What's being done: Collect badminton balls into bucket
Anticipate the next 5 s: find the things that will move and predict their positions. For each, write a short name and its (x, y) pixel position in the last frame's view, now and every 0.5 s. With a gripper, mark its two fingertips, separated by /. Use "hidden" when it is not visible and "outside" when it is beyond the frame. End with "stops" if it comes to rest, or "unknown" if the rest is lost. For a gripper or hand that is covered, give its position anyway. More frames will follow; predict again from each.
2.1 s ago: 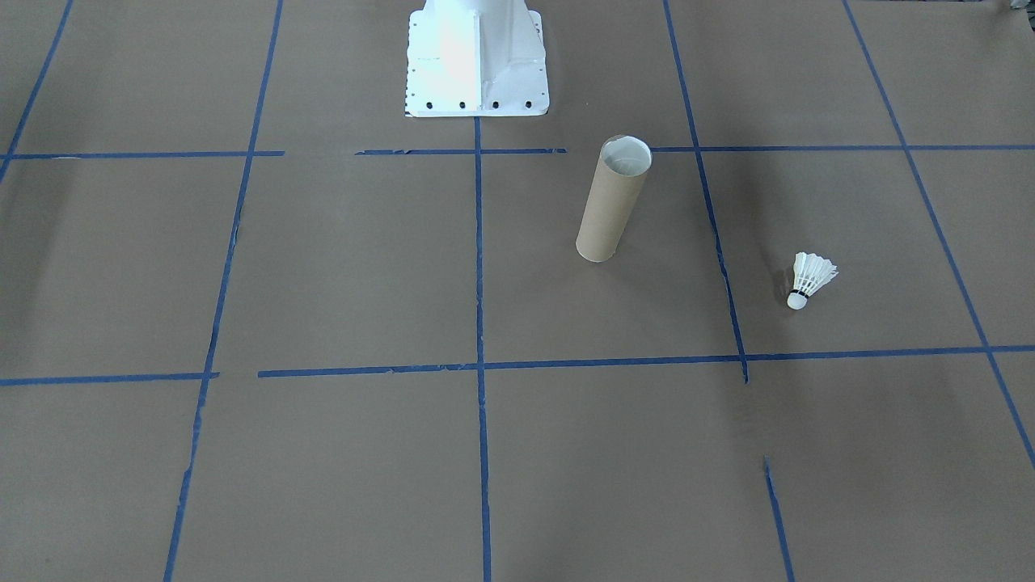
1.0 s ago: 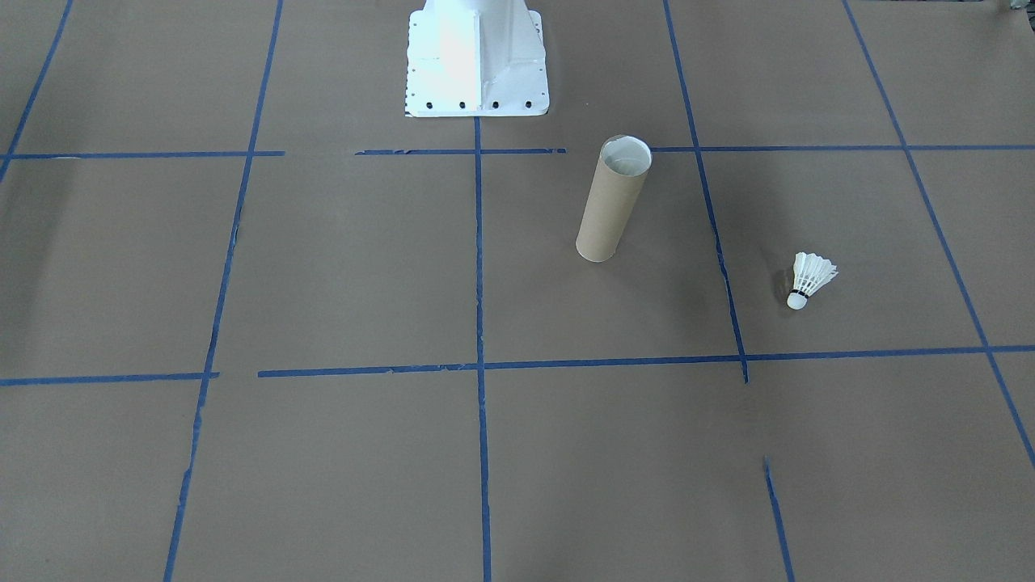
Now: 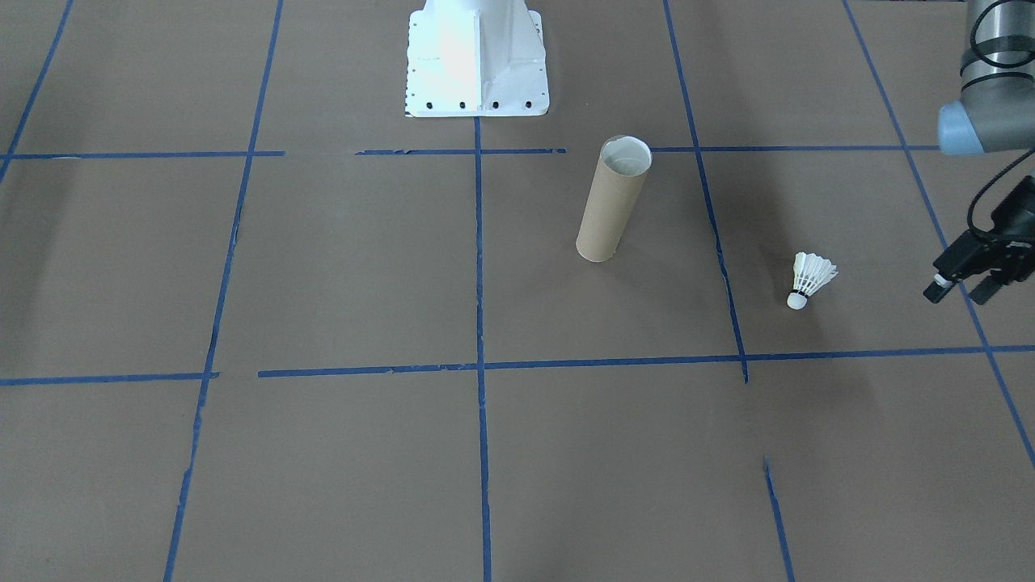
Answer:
white feather shuttlecock: (810, 278) (810, 278) (810, 278) (810, 278) (810, 278) (806, 271) (820, 253) (848, 228) (835, 203) (815, 179) (793, 154)
black two-finger gripper: (933, 296)/(977, 299) (880, 277)/(906, 277) (826, 259)/(835, 255) (821, 264)/(829, 260) (816, 269)/(823, 265) (812, 260)/(817, 258) (826, 239)/(831, 237) (853, 212)/(860, 211) (838, 185)/(845, 183) (816, 157)/(823, 156) (786, 134)/(793, 133)

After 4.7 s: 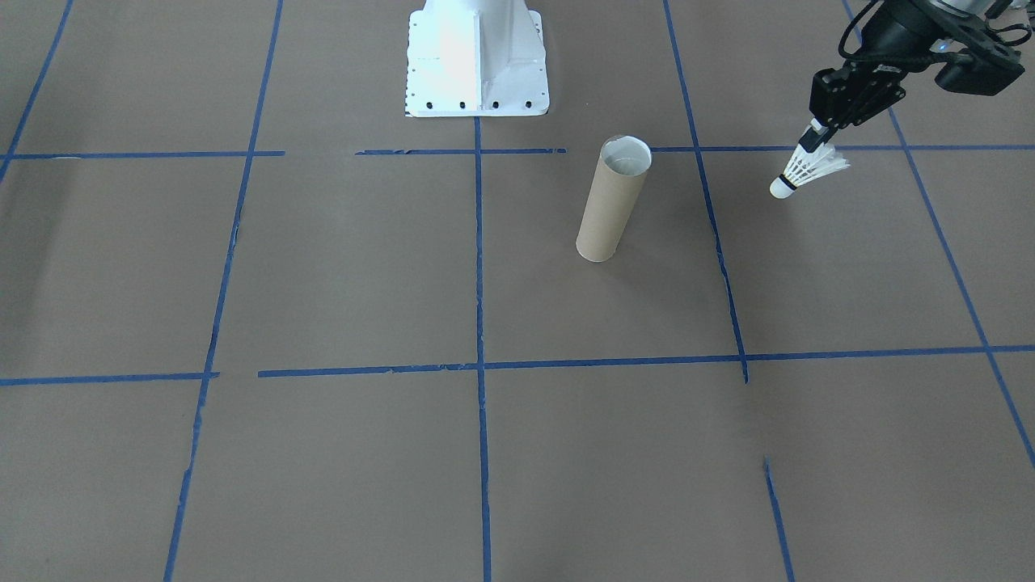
white feather shuttlecock: (807, 168) (782, 144) (746, 127) (681, 129) (648, 131) (636, 142) (624, 158) stops
black two-finger gripper: (807, 145)/(813, 144) (771, 126)/(779, 124) (727, 114)/(735, 112) (661, 121)/(669, 118) (627, 126)/(636, 123) (615, 131)/(642, 121) (653, 150)/(707, 132) (834, 200)/(870, 193) (1014, 251)/(1033, 254) outside outside

